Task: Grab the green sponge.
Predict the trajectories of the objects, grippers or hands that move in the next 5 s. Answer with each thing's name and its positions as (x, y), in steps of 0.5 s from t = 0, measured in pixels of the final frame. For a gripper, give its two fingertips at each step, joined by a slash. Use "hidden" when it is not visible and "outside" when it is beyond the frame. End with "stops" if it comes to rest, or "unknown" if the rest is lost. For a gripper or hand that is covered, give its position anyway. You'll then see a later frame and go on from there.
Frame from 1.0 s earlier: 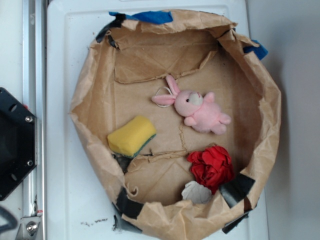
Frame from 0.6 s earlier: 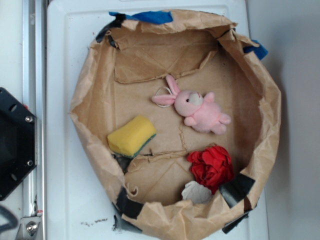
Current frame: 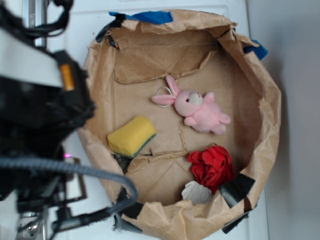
black robot gripper: (50, 83)/(50, 157) (118, 69)/(118, 143) (131, 77)/(131, 144) (144, 85)/(144, 144) (146, 96)/(146, 148) (133, 99)/(136, 147) (125, 92)/(133, 143) (124, 101)/(135, 148) (125, 107)/(135, 152) (128, 114)/(135, 154) (129, 122)/(135, 149)

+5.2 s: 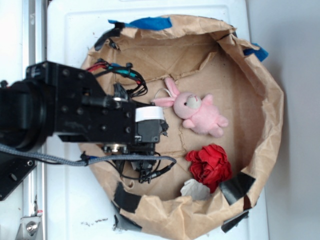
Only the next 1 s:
black robot gripper: (130, 125)/(135, 147) (128, 118)/(134, 140) (133, 101)/(138, 125)

